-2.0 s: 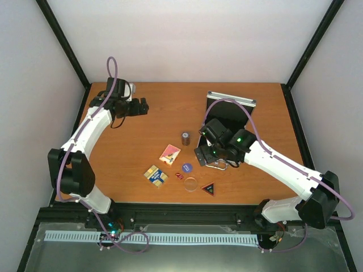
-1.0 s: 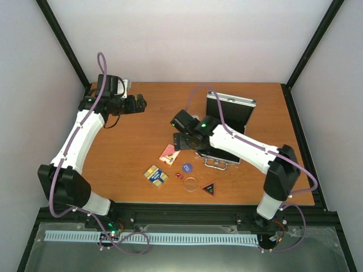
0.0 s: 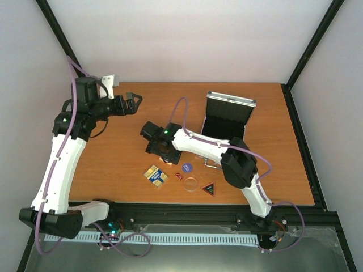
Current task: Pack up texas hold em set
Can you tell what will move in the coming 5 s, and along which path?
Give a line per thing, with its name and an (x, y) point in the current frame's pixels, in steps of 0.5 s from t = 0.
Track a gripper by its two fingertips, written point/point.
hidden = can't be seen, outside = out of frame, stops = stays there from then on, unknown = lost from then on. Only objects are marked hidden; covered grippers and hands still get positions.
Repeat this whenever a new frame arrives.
red card deck box: (170, 155) (170, 155) (168, 155) (168, 155) (168, 155) (168, 155) (159, 151) stops
robot's left gripper: (122, 99)/(142, 98) (120, 101)/(140, 100) (121, 102)/(141, 101) (121, 102)/(141, 101) (122, 102)/(142, 101) (123, 105)/(142, 103) (122, 105)/(142, 104) (121, 103)/(141, 102) (113, 97)/(135, 96) (114, 99)/(136, 99) (116, 101)/(137, 101)
robot's right gripper: (153, 151)/(173, 159) (163, 151)/(181, 159) (162, 153)/(180, 160) (159, 150)/(177, 158) (162, 149)/(179, 156) (165, 153)/(178, 158) (167, 152)/(169, 153) (152, 152)/(173, 153) (148, 149)/(168, 155) (149, 148)/(168, 156) (151, 146)/(167, 154)

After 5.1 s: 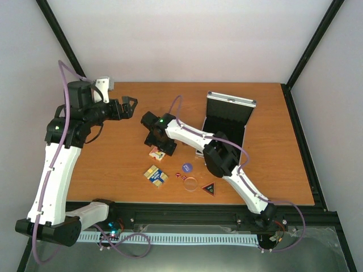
red card deck box: (159, 151) (162, 153) (166, 154) (170, 155) (176, 153) (198, 144) (216, 139) (213, 141) (217, 143) (220, 148) (220, 147)
robot's left gripper: (116, 101)/(137, 101) (114, 101)/(136, 101) (112, 101)/(134, 101) (112, 101)/(134, 101) (112, 101)/(134, 101) (113, 101)/(134, 100) (114, 104)/(136, 103) (115, 107)/(136, 105) (116, 108)/(137, 106) stops
robot's right gripper: (151, 146)/(167, 154) (156, 153)/(171, 157) (162, 156)/(174, 158) (165, 159)/(178, 156) (164, 156)/(177, 148) (198, 146)/(210, 135) (216, 139)/(227, 130) (213, 142)/(221, 131) (218, 148)/(223, 136) (221, 153)/(226, 141) (219, 153)/(226, 138)

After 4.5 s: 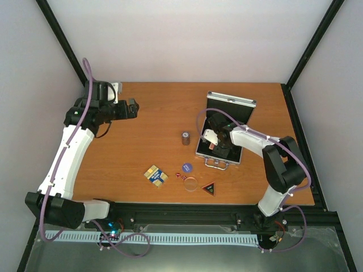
robot's right gripper: (221, 153)/(226, 141) (219, 153)/(226, 138) (210, 142)/(219, 129) (209, 142)/(222, 135) (216, 136)/(231, 134) (217, 139)/(232, 139) (217, 142)/(231, 142) (217, 134)/(232, 135) (215, 140)/(230, 142) (211, 138)/(230, 139) (202, 143)/(220, 140)

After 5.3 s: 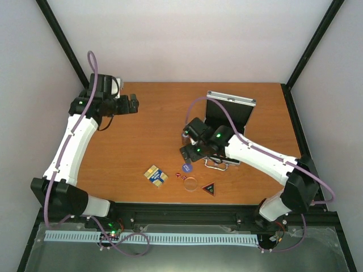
blue and yellow card deck box: (156, 176) (156, 176) (156, 176) (156, 176) (157, 176) (167, 159) (199, 147) (220, 144) (221, 139) (221, 133) (221, 132)
robot's left gripper: (117, 106)/(139, 103) (100, 82)/(124, 76) (96, 87)/(120, 80) (98, 89)/(122, 82) (98, 90)/(122, 84) (96, 91)/(120, 84) (98, 94)/(122, 88) (100, 97)/(123, 91) (101, 98)/(124, 92) (102, 98)/(125, 93) (104, 99)/(127, 93)
robot's right gripper: (184, 156)/(203, 147) (151, 176)/(167, 161) (149, 185)/(162, 169) (150, 184)/(162, 169) (152, 182)/(161, 171) (151, 168)/(161, 157) (194, 147)/(208, 143) (219, 130)/(230, 140) (226, 120)/(228, 134) (224, 120)/(223, 133) (224, 119)/(222, 132)

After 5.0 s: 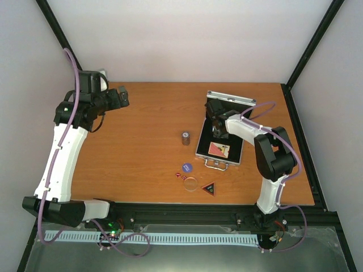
robot's left gripper: (104, 99)/(127, 93) (104, 99)/(127, 93) (104, 99)/(127, 93) (104, 99)/(127, 93) (105, 100)/(128, 95) (104, 100)/(127, 95) (105, 104)/(128, 98) (106, 105)/(129, 100) (107, 106)/(130, 101) stops
robot's right gripper: (224, 120)/(222, 132) (224, 123)/(222, 136) (224, 122)/(223, 136) (224, 120)/(222, 137) (225, 112)/(223, 131) (218, 130)/(228, 140) (219, 130)/(234, 136) (218, 131)/(231, 139) (221, 130)/(233, 140) (218, 131)/(230, 141) (218, 139)/(232, 147)

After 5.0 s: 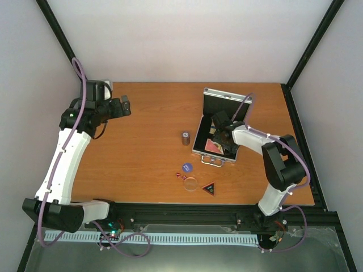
robot's left gripper: (106, 108)/(129, 103) (105, 110)/(128, 106) (106, 112)/(129, 108) (109, 114)/(131, 109) (114, 113)/(135, 107) (113, 111)/(134, 105) (111, 111)/(132, 104) (110, 109)/(131, 102) (110, 108)/(131, 101) (111, 110)/(132, 103) (112, 112)/(134, 105)
robot's right gripper: (218, 139)/(232, 147) (216, 140)/(232, 148) (206, 138)/(225, 137) (208, 144)/(225, 134) (205, 144)/(217, 130) (209, 131)/(220, 117) (209, 128)/(219, 116) (210, 133)/(221, 123) (203, 137)/(214, 126) (203, 136)/(216, 126) (189, 154)/(203, 144)

